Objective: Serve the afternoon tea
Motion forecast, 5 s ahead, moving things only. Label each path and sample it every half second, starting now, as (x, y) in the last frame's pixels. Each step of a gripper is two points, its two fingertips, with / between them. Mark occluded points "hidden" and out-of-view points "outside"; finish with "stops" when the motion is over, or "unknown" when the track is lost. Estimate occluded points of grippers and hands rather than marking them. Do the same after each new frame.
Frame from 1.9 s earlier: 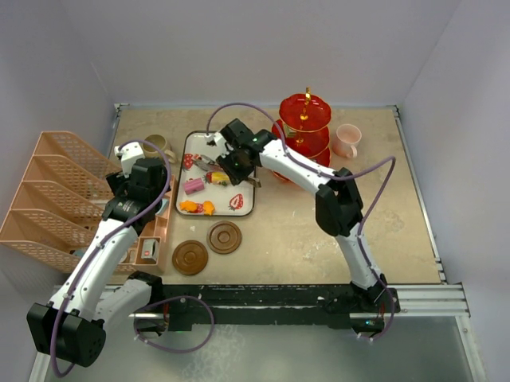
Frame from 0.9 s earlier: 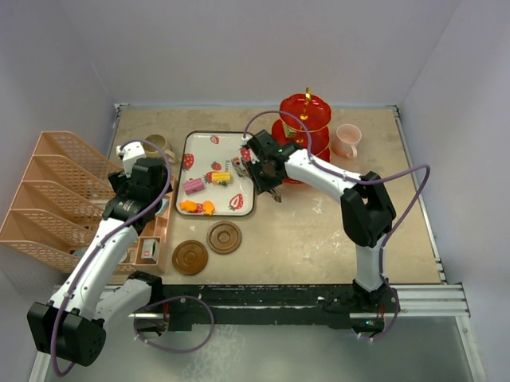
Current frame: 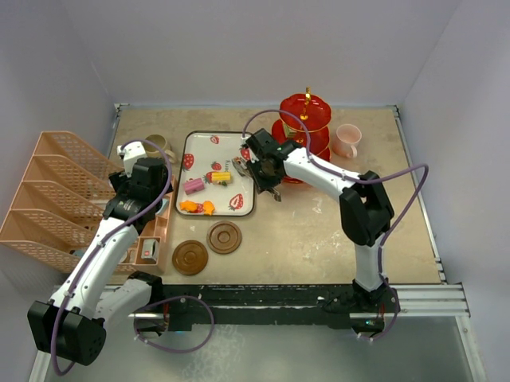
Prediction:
metal serving tongs: (256, 179) (274, 166) (305, 187) (321, 180) (328, 169) (324, 162) (318, 159) (316, 158) (316, 157) (320, 159) (323, 167)
red and white cake slice: (236, 162) (252, 134) (289, 151) (313, 144) (325, 134) hidden hidden hidden hidden hidden hidden
robot's right gripper: (260, 191)/(265, 189) (274, 180)/(280, 178) (302, 200)/(309, 200) (318, 194)/(325, 195) (320, 178)/(326, 180) (315, 169)/(321, 171) (309, 166)/(315, 167) (307, 164)/(314, 165) (306, 163)/(315, 164) (309, 164)/(319, 165) (313, 180)/(322, 181)

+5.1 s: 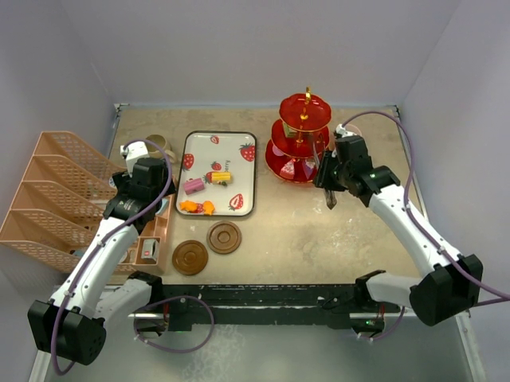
metal serving tongs: (324, 169) (319, 177) (287, 185) (255, 192) (242, 194) (243, 191) (244, 188) (250, 180) (256, 175) stops
yellow cake slice: (221, 177) (221, 177) (221, 177) (221, 177) (222, 175) (224, 172) (226, 169) (231, 165) (236, 161) stops
robot's right gripper: (314, 181)/(323, 182) (310, 188)/(319, 189) (277, 210)/(285, 208) (246, 209)/(253, 205) (244, 205)/(250, 200) (243, 206)/(250, 200) (247, 201)/(253, 195) (254, 188)/(261, 184) (255, 187)/(264, 185) (251, 190)/(259, 190) (248, 189)/(256, 190)

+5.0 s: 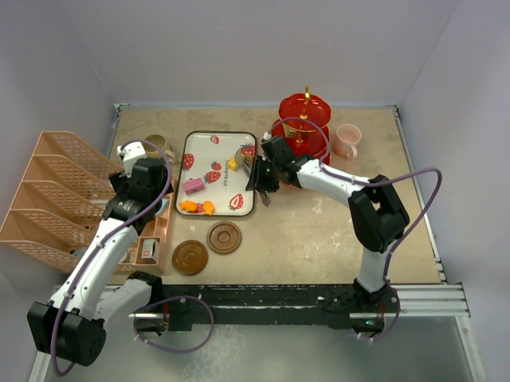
metal serving tongs: (254, 177) (253, 177) (252, 177) (250, 177) (242, 174) (236, 174) (233, 170) (232, 170) (232, 173) stops
yellow cake slice: (235, 162) (235, 162) (234, 162) (231, 161) (227, 161) (224, 162) (223, 162) (223, 162) (223, 161) (222, 160) hidden
robot's right gripper: (247, 189)/(256, 190) (247, 189)/(256, 191) (246, 189)/(255, 190) (245, 189)/(252, 190) (237, 185)/(244, 186) (233, 185)/(241, 185) (230, 180)/(239, 180) (227, 182)/(238, 182) (229, 184)/(240, 184) (228, 190)/(239, 189) (226, 187)/(237, 186)

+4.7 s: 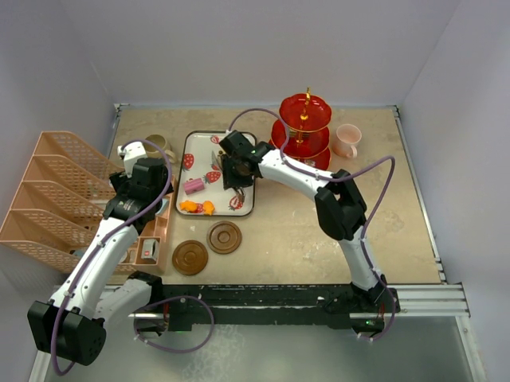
metal serving tongs: (229, 175) (231, 173) (241, 171) (270, 173) (300, 175) (304, 175) (301, 174) stops
yellow cake slice: (222, 160) hidden hidden hidden (296, 140) (294, 141) (291, 141) stops
robot's right gripper: (226, 188)/(236, 187) (229, 190)/(239, 188) (235, 188)/(242, 187) (255, 189)/(261, 188) (293, 186)/(300, 187) (300, 185)/(306, 186) (294, 185)/(301, 185) (295, 183)/(301, 184) stops

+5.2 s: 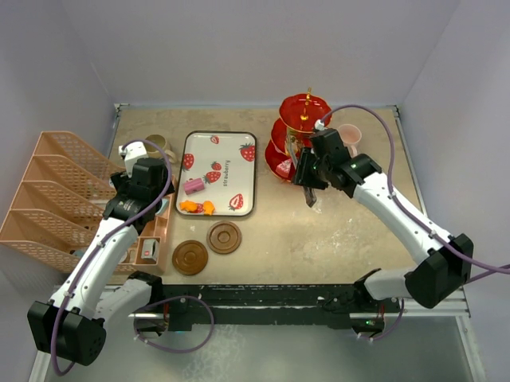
metal serving tongs: (301, 169) (303, 170) (290, 181) (266, 187) (247, 189) (230, 195) (217, 193) (215, 193) (218, 197) (230, 208) (230, 203)
robot's left gripper: (132, 192)/(161, 182) (132, 192)/(161, 182) (131, 192)/(160, 182) (127, 196)/(156, 186) (116, 200)/(145, 186) (115, 202)/(143, 185) (111, 204)/(139, 186) stops
robot's right gripper: (293, 180)/(303, 182) (293, 181)/(303, 182) (285, 192)/(294, 192) (266, 201)/(274, 199) (245, 204)/(253, 201) (232, 212)/(239, 208) (216, 206)/(223, 202) (217, 206)/(223, 203) (218, 211)/(225, 208) (234, 225)/(240, 222) (237, 224)/(243, 221)

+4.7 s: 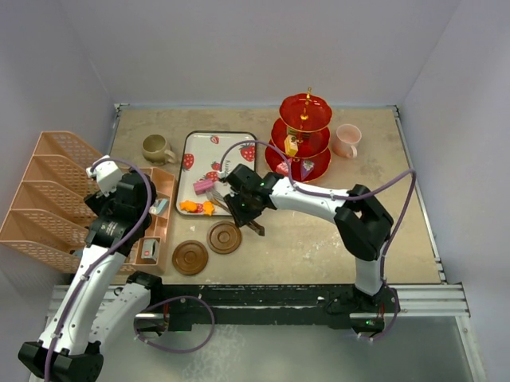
metal serving tongs: (234, 212) (226, 196) (222, 197) (228, 204) (235, 212) (242, 219) (244, 220) (246, 222) (248, 220) (247, 213) (246, 207)
pink cake slice: (203, 186) (203, 186) (203, 186) (207, 187) (211, 188) (215, 189) (216, 191) (218, 193) stops
robot's right gripper: (237, 226)/(243, 222) (226, 210)/(233, 206) (223, 211)/(229, 208) (235, 224)/(241, 221) (239, 226)/(244, 223) (243, 233)/(249, 230) (246, 236)/(251, 233) (246, 237)/(252, 234) (249, 236)/(255, 233) (250, 228)/(256, 226) (245, 220)/(251, 217)

